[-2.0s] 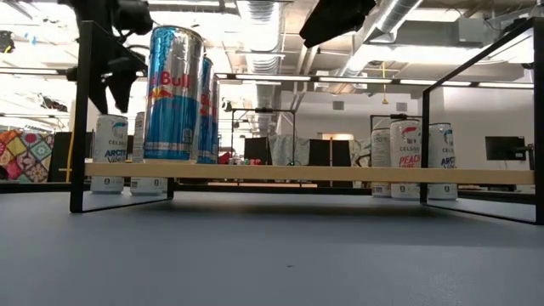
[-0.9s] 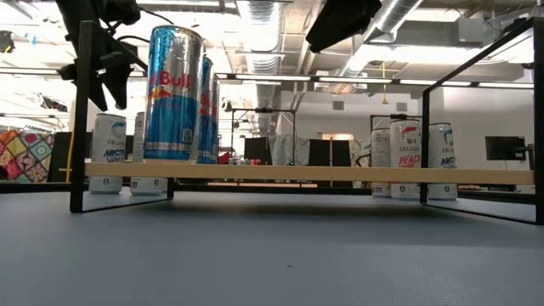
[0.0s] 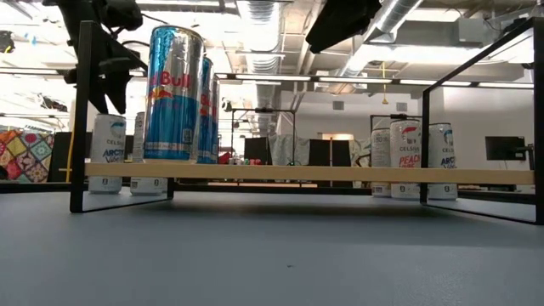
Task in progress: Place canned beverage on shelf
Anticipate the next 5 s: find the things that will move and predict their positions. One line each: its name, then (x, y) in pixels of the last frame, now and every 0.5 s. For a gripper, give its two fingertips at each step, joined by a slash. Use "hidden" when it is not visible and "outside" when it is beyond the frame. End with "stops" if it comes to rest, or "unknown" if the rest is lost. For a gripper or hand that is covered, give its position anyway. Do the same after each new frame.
white Celsius Arctic Vibe can: (108, 154) (108, 154) (108, 154) (108, 154) (113, 154) (112, 154) (110, 154) (110, 154) (113, 138) (118, 99) (138, 74)
robot's left gripper: (108, 112)/(125, 110) (111, 111)/(126, 111) (103, 122)/(117, 124) (100, 129)/(111, 131) (107, 128)/(115, 129) (106, 128)/(118, 129) (111, 122)/(121, 125) (114, 131)/(123, 134) (112, 134)/(119, 137) (104, 101)/(112, 101) (143, 36)/(148, 24)
robot's right gripper: (306, 43)/(310, 52) (306, 43)/(310, 52) (307, 43)/(311, 52) (307, 43)/(311, 52) (307, 43)/(311, 52) (317, 49)/(320, 58) (317, 49)/(320, 58) (317, 49)/(320, 58) (317, 49)/(320, 58) (318, 42)/(319, 53) (317, 39)/(317, 49)

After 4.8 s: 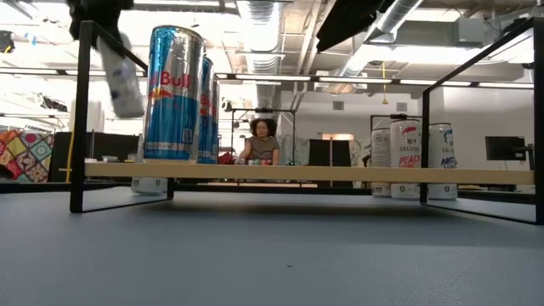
white Celsius Arctic Vibe can: (121, 75) (163, 74) (205, 73) (247, 72) (252, 77) (253, 89) (252, 103) (256, 107) stops
robot's left gripper: (123, 58)/(131, 51) (168, 29)/(171, 16) (228, 24)/(227, 10) (248, 64)/(251, 56) (252, 69)/(256, 60) (257, 79)/(260, 71) (258, 89)/(259, 83) (257, 93)/(258, 86) stops
robot's right gripper: (317, 39)/(317, 50) (325, 28)/(326, 39) (349, 12)/(350, 24) (353, 25)/(354, 35) (357, 27)/(357, 37) (358, 27)/(358, 37) (361, 30)/(361, 39) (364, 28)/(362, 37) stops

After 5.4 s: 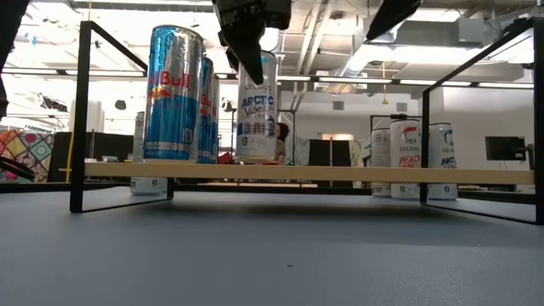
white Celsius Arctic Vibe can: (257, 107) (263, 101) (267, 96) (262, 97) (261, 103) (255, 109) (251, 114) stops
robot's left gripper: (259, 95)/(261, 86) (263, 90)/(265, 81) (266, 89)/(267, 80) (262, 87)/(262, 77) (265, 96)/(266, 88) (257, 94)/(258, 86) (251, 103)/(252, 96) (250, 102)/(250, 91) (246, 88)/(246, 77) (215, 29)/(214, 15) (164, 73)/(178, 71)
robot's right gripper: (369, 30)/(367, 39) (373, 28)/(369, 37) (377, 23)/(373, 34) (377, 23)/(372, 34) stops

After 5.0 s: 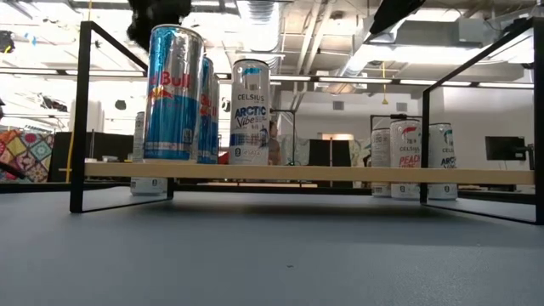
white Celsius Arctic Vibe can: (147, 153) (147, 153) (147, 153) (147, 153) hidden hidden (201, 33) (227, 8) (238, 21) (247, 42) (249, 68)
robot's left gripper: (164, 73)/(178, 71) (147, 103)/(168, 103) (147, 119)/(169, 118) (148, 123)/(166, 122) (148, 124)/(162, 123) (170, 77)/(180, 71) (192, 17)/(198, 4) outside outside outside (258, 35)/(250, 18)
robot's right gripper: (373, 20)/(370, 33) (368, 19)/(366, 32) (366, 17)/(365, 30) (367, 18)/(365, 30) (366, 17)/(364, 30) (366, 17)/(364, 30) (366, 17)/(365, 30) (362, 24)/(362, 35) stops

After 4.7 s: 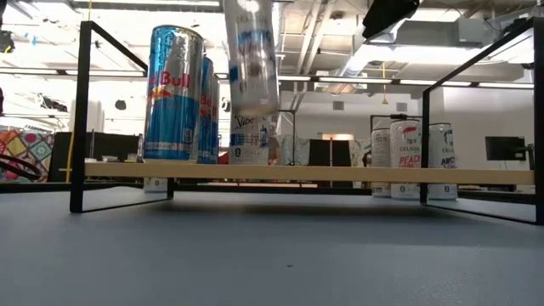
white Celsius Arctic Vibe can: (252, 49) (248, 81) (246, 92) (244, 97) (243, 96) (242, 98) (246, 101) (246, 101) (246, 101) (238, 101) (238, 101)
robot's left gripper: (258, 18)/outside (257, 48)/(249, 34) (256, 63)/(250, 51) (255, 63)/(249, 49) (253, 63)/(247, 48) (252, 64)/(245, 48) (253, 63)/(245, 46) (242, 38)/(233, 21) outside outside outside
robot's right gripper: (362, 26)/(362, 37) (362, 26)/(363, 37) (364, 28)/(364, 38) (364, 28)/(364, 38) (364, 27)/(364, 38) (364, 27)/(364, 38) (364, 27)/(364, 38) (349, 11)/(348, 25) (270, 54)/(275, 56) (260, 36)/(268, 40) outside/(245, 4)

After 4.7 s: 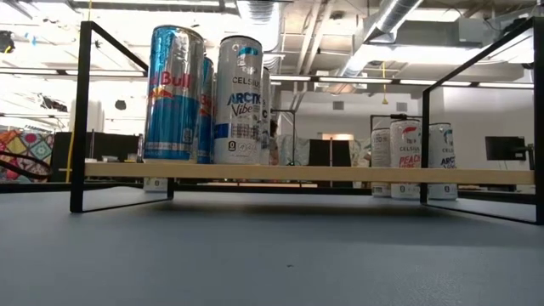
robot's right gripper: outside/(260, 3) outside/(236, 4) (233, 23)/(230, 33) (228, 33)/(228, 41) (234, 47)/(235, 56) (241, 58)/(245, 63) (242, 51)/(246, 57) (247, 48)/(251, 53) (232, 23)/(239, 32) (227, 37)/(233, 48) (229, 44)/(236, 54)

